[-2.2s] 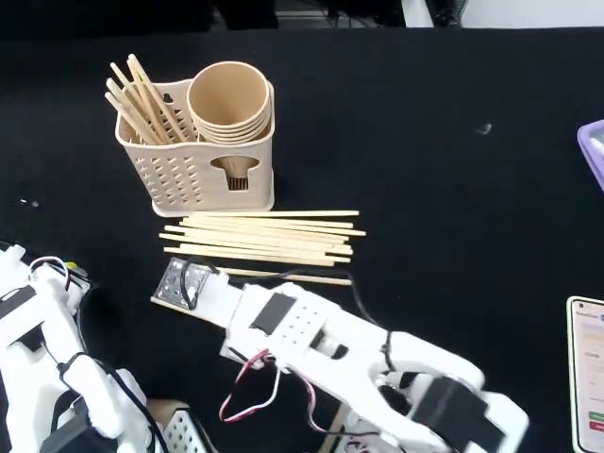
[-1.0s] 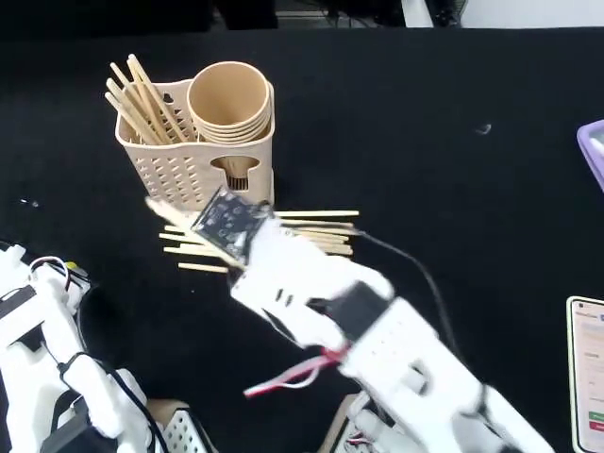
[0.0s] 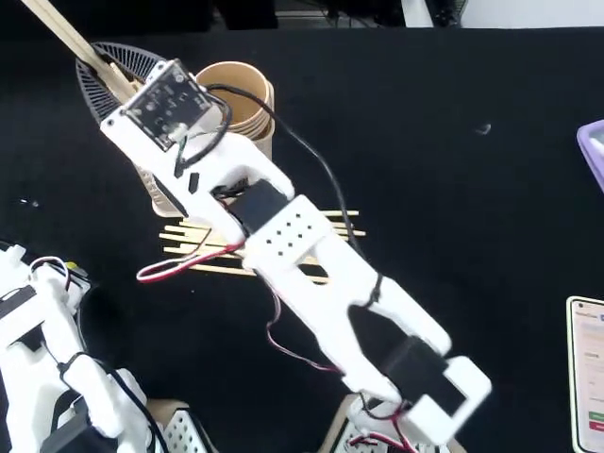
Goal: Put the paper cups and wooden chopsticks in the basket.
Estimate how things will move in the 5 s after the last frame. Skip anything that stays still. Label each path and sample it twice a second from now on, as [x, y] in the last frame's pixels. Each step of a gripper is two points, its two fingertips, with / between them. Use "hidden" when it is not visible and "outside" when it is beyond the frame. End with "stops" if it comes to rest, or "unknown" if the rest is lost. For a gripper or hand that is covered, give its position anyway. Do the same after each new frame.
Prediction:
wooden chopstick: [94, 66] [145, 109] [183, 114] [176, 115] stops
wooden chopstick: [102, 64] [148, 113] [159, 123] stops
wooden chopstick: [268, 244] [268, 244] [268, 244] [268, 244] [268, 244] [268, 244] [268, 244] [268, 243] [268, 243] [268, 243] [264, 257]
wooden chopstick: [266, 249] [266, 249] [266, 249] [266, 249] [266, 249] [266, 249] [266, 249] [266, 249] [266, 249] [266, 249] [265, 267]
wooden chopstick: [264, 274] [264, 274] [264, 274] [264, 274] [264, 274] [263, 281] [261, 288] [264, 289] [264, 289] [264, 289] [251, 290]
wooden chopstick: [249, 257] [249, 257] [249, 257] [249, 257] [249, 257] [245, 262] [242, 268] [243, 255] [243, 253] [243, 253] [245, 267]
wooden chopstick: [243, 245] [243, 245] [243, 245] [243, 245] [243, 245] [243, 245] [243, 245] [243, 245] [243, 245] [243, 245] [243, 261]
right gripper: [78, 60]/[93, 44] [107, 61]/[124, 48] [163, 116]/[183, 97] [230, 239]/[248, 218] [259, 286]/[270, 262] [258, 284]/[268, 260] [258, 281]/[266, 259] [262, 278]/[270, 259] [263, 276]/[271, 258] [314, 257]/[326, 240] [311, 275]/[321, 258]

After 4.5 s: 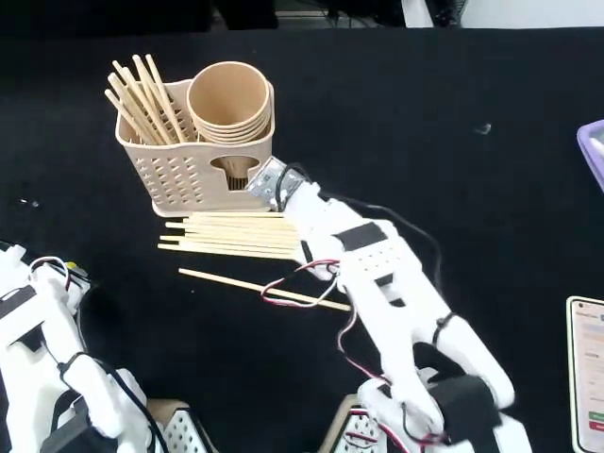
wooden chopstick: [264, 248] [261, 262] [258, 276] [257, 292] [256, 301] [256, 302] [258, 304] [249, 303] [229, 285] [184, 143] [146, 71]
wooden chopstick: [268, 243] [264, 257] [261, 272] [258, 282] [255, 287] [255, 287] [255, 288] [254, 296] [238, 289] [188, 154] [149, 81]
wooden chopstick: [250, 234] [246, 246] [242, 258] [242, 267] stops
wooden chopstick: [266, 249] [265, 267] [264, 285] [263, 298] [263, 304] stops
wooden chopstick: [264, 289] [251, 290] [238, 290] [231, 303] [231, 321] [234, 330] stops
wooden chopstick: [243, 253] [245, 267] [247, 282] [239, 300] [229, 314] stops
wooden chopstick: [243, 245] [243, 261] [242, 276] [241, 292] [239, 303] [237, 307] [235, 310] stops
right gripper: [314, 257]/[326, 240] [311, 275]/[321, 258] [308, 293]/[317, 276] [299, 316]/[308, 298] [273, 323]/[284, 303] [245, 308]/[256, 285] [241, 305]/[253, 282] [241, 304]/[249, 289] [232, 292]/[238, 281] [182, 154]/[195, 145] [128, 54]/[143, 47]

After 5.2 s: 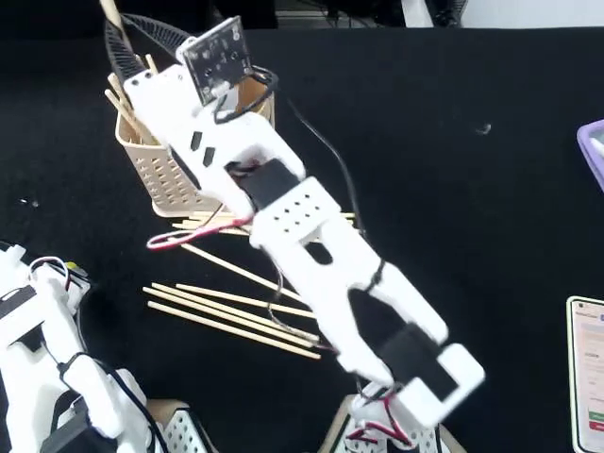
wooden chopstick: [132, 52] [160, 55] [155, 83] [156, 102] [158, 121] stops
wooden chopstick: [135, 60] [163, 62] [155, 90] [155, 108] [154, 125] stops
wooden chopstick: [255, 233] [255, 233] [255, 233] [255, 233] [255, 233] [255, 233] [254, 244] [247, 268] [247, 270] [246, 273] [244, 277]
wooden chopstick: [265, 229] [265, 229] [265, 229] [265, 229] [265, 229] [265, 229] [263, 243] [258, 267] [256, 269] [254, 272] [244, 280]
wooden chopstick: [280, 226] [280, 226] [280, 226] [280, 226] [280, 226] [280, 226] [267, 240] [262, 266] [260, 268] [258, 271] [246, 276]
wooden chopstick: [271, 221] [271, 221] [271, 221] [271, 221] [271, 221] [271, 221] [264, 237] [263, 262] [261, 266] [259, 269] [250, 276]
wooden chopstick: [276, 214] [276, 214] [276, 214] [276, 214] [276, 214] [276, 214] [259, 231] [263, 258] [262, 261] [261, 265] [253, 273]
right gripper: [107, 21]/[122, 15] [142, 26]/[154, 21] [188, 91]/[203, 84] [272, 162]/[290, 156] [357, 232]/[377, 228] [357, 225]/[376, 221] [330, 251]/[347, 244] [323, 294]/[338, 285] [302, 305]/[317, 285] [282, 315]/[297, 285] [273, 313]/[284, 294]

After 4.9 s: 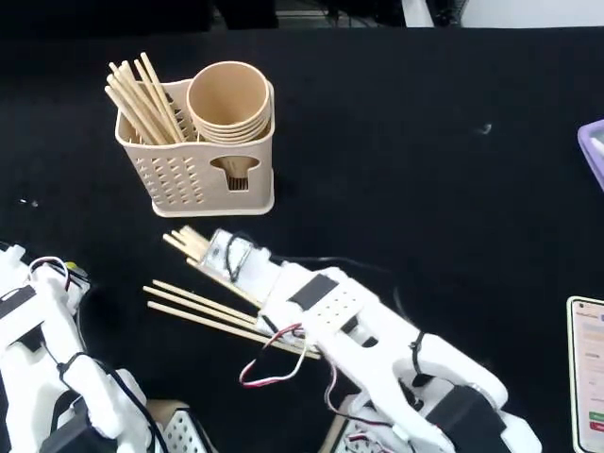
wooden chopstick: [238, 277] [233, 283] [218, 279] [183, 215] [153, 110] [135, 79] [140, 76] [138, 77] [162, 103] [174, 116] [174, 116]
wooden chopstick: [244, 277] [241, 281] [226, 283] [191, 221] [156, 119] [137, 84] [141, 81] [131, 80] [141, 126] [147, 149] [147, 149]
right gripper: [274, 313]/[285, 293] [271, 310]/[277, 301] [255, 308]/[261, 298] [221, 253]/[230, 241] [172, 156]/[185, 145] [126, 79]/[138, 70] [132, 75]/[144, 66] [134, 83]/[148, 71] [127, 75]/[142, 60] [158, 156]/[176, 137] [212, 274]/[231, 252]

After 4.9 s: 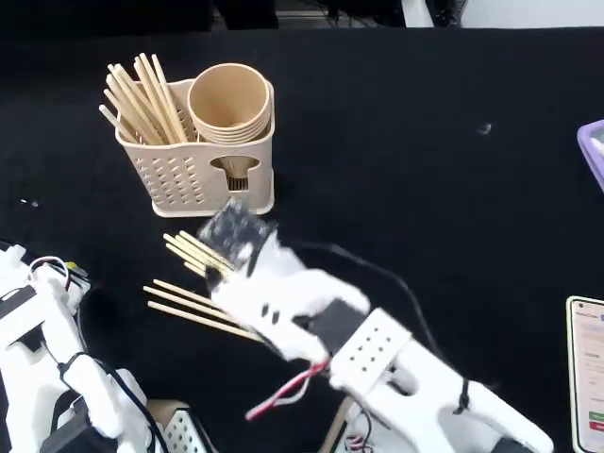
wooden chopstick: [260, 307] [257, 310] [255, 312] [254, 312] [253, 313] [253, 314] [253, 315] [252, 314] [249, 308] [233, 293] [196, 223]
wooden chopstick: [241, 288] [238, 291] [235, 293] [232, 296] [229, 298] [227, 299] [227, 299] [227, 299] [225, 297] [212, 282] [168, 202]
wooden chopstick: [239, 279] [238, 282] [236, 285] [235, 288] [233, 291] [232, 293] [232, 293] [231, 294] [228, 295] [217, 281] [189, 217]
right gripper: [209, 269]/[228, 248] [223, 293]/[241, 266] [232, 307]/[248, 279] [233, 307]/[247, 283] [233, 306]/[245, 286] [235, 307]/[247, 287] [236, 308]/[248, 287] [235, 309]/[245, 291] [235, 307]/[241, 296] [226, 297]/[233, 286] [177, 219]/[186, 205]

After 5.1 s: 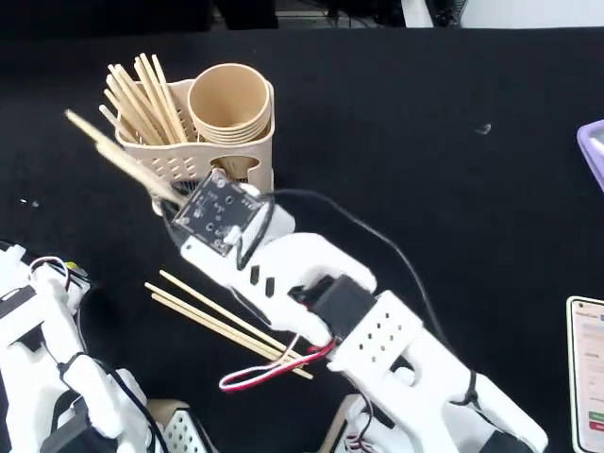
wooden chopstick: [189, 208] [170, 97] [130, 47] [153, 52] [156, 81] [153, 95] [151, 122] [151, 127] stops
wooden chopstick: [159, 184] [159, 71] [118, 24] [143, 30] [146, 60] [142, 75] [154, 112] [157, 121] stops
wooden chopstick: [183, 203] [210, 271] [210, 269] [210, 269] [210, 269] [210, 269] [210, 269] [210, 269] [210, 269] [210, 269] [211, 277]
right gripper: [165, 200]/[176, 186] [153, 89]/[169, 75] [93, 11]/[112, 0] [124, 15]/[140, 6] [137, 69]/[154, 59] [139, 92]/[155, 82] [150, 94]/[172, 84] [212, 186]/[234, 171] [252, 289]/[270, 267] [255, 297]/[271, 274] [257, 295]/[264, 284]
left gripper: [91, 298]/[97, 287] [91, 298]/[97, 287] [96, 296]/[103, 285] [96, 296]/[103, 285] [97, 296]/[103, 285] [98, 296]/[104, 285] [98, 296]/[105, 285] [98, 296]/[105, 285] [87, 287]/[93, 276] [75, 273]/[82, 261] [109, 304]/[116, 293]

